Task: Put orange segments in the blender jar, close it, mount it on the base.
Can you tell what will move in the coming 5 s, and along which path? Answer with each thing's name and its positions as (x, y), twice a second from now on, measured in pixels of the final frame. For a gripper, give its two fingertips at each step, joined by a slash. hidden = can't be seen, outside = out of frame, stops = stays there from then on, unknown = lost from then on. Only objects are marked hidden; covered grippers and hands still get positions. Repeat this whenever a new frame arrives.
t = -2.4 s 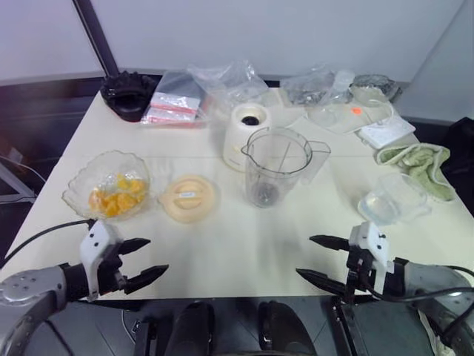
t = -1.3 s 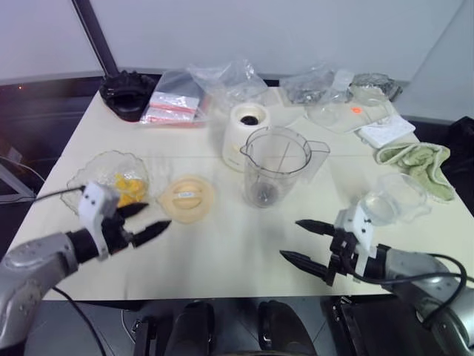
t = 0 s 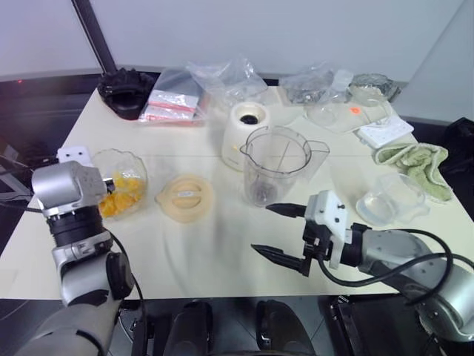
left gripper: (93, 187)/(110, 199) (98, 193)/(111, 204) (100, 195)/(109, 203) (94, 170)/(106, 179) (88, 173)/(107, 180) (91, 192)/(110, 195) (96, 191)/(110, 195) (89, 180)/(106, 184) (81, 169)/(97, 179) (101, 170)/(113, 186) (102, 174)/(106, 194)
right gripper: (265, 207)/(250, 245) (266, 207)/(250, 244) (266, 206)/(250, 241) (268, 205)/(250, 239) (269, 205)/(251, 238) (269, 206)/(250, 238) (268, 205)/(248, 237) (269, 205)/(249, 236) (268, 204)/(249, 235) (269, 201)/(249, 232) (277, 199)/(256, 228)

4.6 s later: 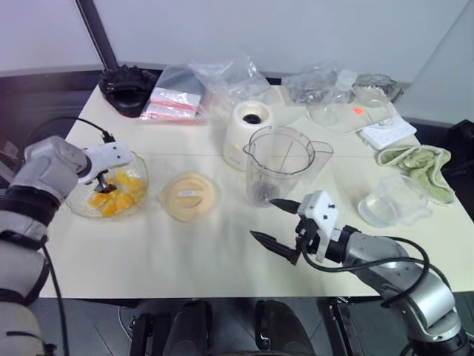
orange segments: (116, 194) (114, 194) (114, 194) (115, 194) (119, 194) (126, 191) (123, 191) stops
left gripper: (106, 171)/(117, 188) (101, 175)/(103, 195) (104, 180)/(102, 199) (107, 186)/(105, 201) (112, 192)/(111, 200) (116, 176)/(116, 182) (116, 166)/(116, 171) (109, 176)/(112, 180) (99, 179)/(102, 182) (111, 181)/(117, 188) (123, 184)/(132, 194)
right gripper: (269, 201)/(250, 231) (278, 199)/(257, 228) (285, 201)/(262, 229) (286, 201)/(263, 229) (287, 198)/(263, 225) (284, 196)/(260, 223) (283, 194)/(260, 221) (290, 188)/(266, 215) (288, 188)/(264, 214) (281, 188)/(258, 218) (274, 188)/(251, 221)

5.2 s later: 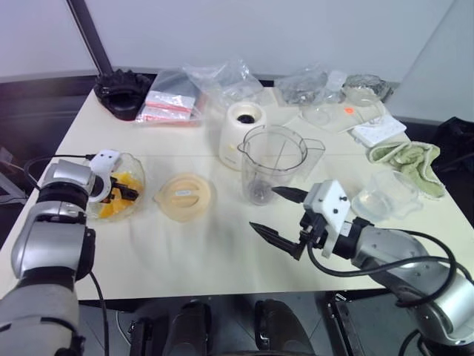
orange segments: (121, 191) (111, 181) (101, 173) (105, 159) (159, 122) (247, 112) (284, 152) (275, 185) (274, 190) (269, 189) (267, 189)
left gripper: (128, 185)/(139, 196) (119, 180)/(125, 186) (109, 175)/(113, 179) (115, 160)/(119, 164) (166, 125)/(173, 130) (250, 115)/(257, 123) (290, 132)/(295, 150) (268, 51)/(290, 69) (236, 115)/(256, 139) (229, 153)/(249, 179) (232, 159)/(251, 187)
right gripper: (271, 188)/(249, 222) (272, 187)/(250, 220) (270, 189)/(248, 222) (269, 191)/(246, 225) (294, 184)/(267, 214) (333, 178)/(299, 201) (346, 175)/(308, 196) (365, 182)/(325, 197) (417, 188)/(376, 190) (445, 205)/(405, 207) (443, 208)/(406, 209)

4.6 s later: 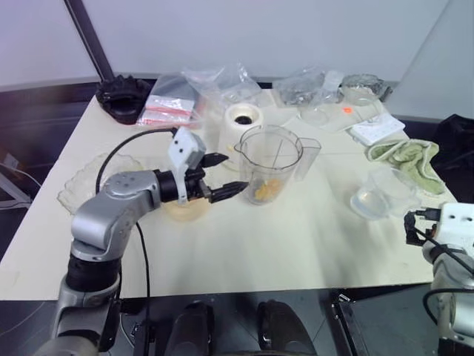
peach blender lid: (185, 199) (183, 199) (182, 200) (177, 201) stops
clear plastic measuring cup: (384, 194) (383, 192) (381, 191) (378, 187) (383, 185) (395, 145) (376, 119) (337, 108) (310, 103) (303, 104) (305, 96)
left gripper: (230, 157)/(250, 183) (233, 159)/(251, 188) (230, 159)/(250, 187) (226, 163)/(244, 192) (217, 170)/(232, 199) (213, 146)/(229, 171) (211, 134)/(227, 157) (209, 136)/(225, 158) stops
right gripper: (450, 209)/(410, 211) (442, 207)/(405, 209) (429, 199)/(398, 202) (416, 192)/(400, 194) (410, 188)/(403, 190) (423, 149)/(416, 151) (407, 119)/(400, 122) (369, 102)/(363, 106) (342, 91)/(338, 97) (334, 91)/(330, 97) (338, 86)/(334, 92)

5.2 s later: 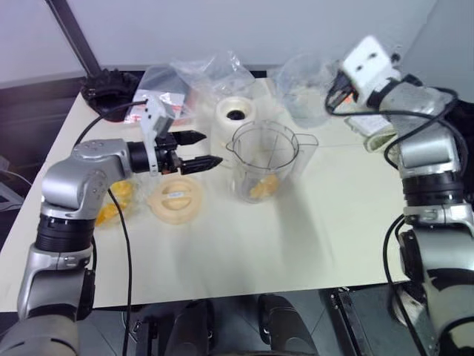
orange segments: (264, 187) (265, 187) (262, 187) (260, 187) (255, 186) (259, 187) (264, 188) (270, 189) stops
peach blender lid: (176, 200) (178, 199) (177, 200) (176, 200) (171, 202) (174, 201) (178, 199) (181, 197) (186, 187) (190, 144) (278, 103)
clear plastic measuring cup: (308, 91) (340, 109) (360, 142) (380, 175) (373, 174) (375, 176) (380, 179) (388, 184) stops
clear blender jar: (264, 161) (265, 162) (262, 162) (260, 162) (254, 162) (258, 162) (264, 162) (271, 162) stops
left gripper: (207, 136)/(223, 159) (207, 138)/(224, 160) (207, 140)/(224, 162) (207, 142)/(224, 163) (205, 145)/(222, 165) (194, 151)/(210, 171) (186, 158)/(198, 179) (182, 170)/(189, 193) (182, 171)/(185, 192) (185, 139)/(190, 148) (269, 96)/(273, 107)
right gripper: (343, 83)/(338, 88) (372, 107)/(367, 111) (388, 143)/(381, 146) (403, 179)/(396, 182) (408, 182)/(386, 184) (417, 206)/(384, 205) (391, 210)/(357, 213) (339, 207)/(310, 220) (312, 202)/(284, 221) (318, 201)/(289, 218) (344, 187)/(312, 200)

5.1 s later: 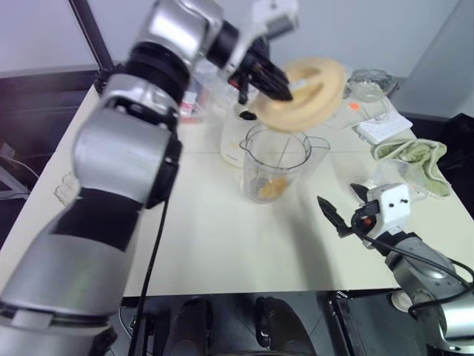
orange segments: (273, 188) (267, 188) (265, 189) (266, 188) (262, 188) (255, 188) (257, 193) (257, 193) (256, 193) (251, 191) (251, 188)
peach blender lid: (300, 95) (275, 136) (263, 151) (269, 146) (264, 145) (249, 151) (251, 153) (254, 150) (250, 150) (244, 147) (247, 147)
clear plastic measuring cup: (389, 185) (384, 182) (381, 182) (383, 182) (378, 181) (370, 178) (371, 182) (373, 184) (370, 182) (365, 180) (370, 176)
clear blender jar: (274, 162) (269, 162) (264, 163) (267, 162) (262, 161) (252, 162) (253, 167) (255, 167) (253, 166) (247, 165) (248, 162)
left gripper: (290, 87)/(293, 99) (273, 128)/(271, 139) (260, 142)/(258, 153) (266, 137)/(264, 148) (262, 135)/(260, 147) (248, 142)/(245, 153) (248, 145)/(247, 156) (250, 144)/(252, 153) (247, 142)/(249, 152) (245, 131)/(253, 153) (261, 73)/(273, 96)
right gripper: (350, 184)/(317, 196) (358, 175)/(321, 185) (352, 176)/(316, 186) (330, 163)/(301, 173) (310, 152)/(287, 164) (292, 153)/(280, 158) (291, 158)/(281, 162) (292, 158)/(282, 162) (289, 157)/(279, 160) (285, 156)/(276, 159) (286, 151)/(277, 156)

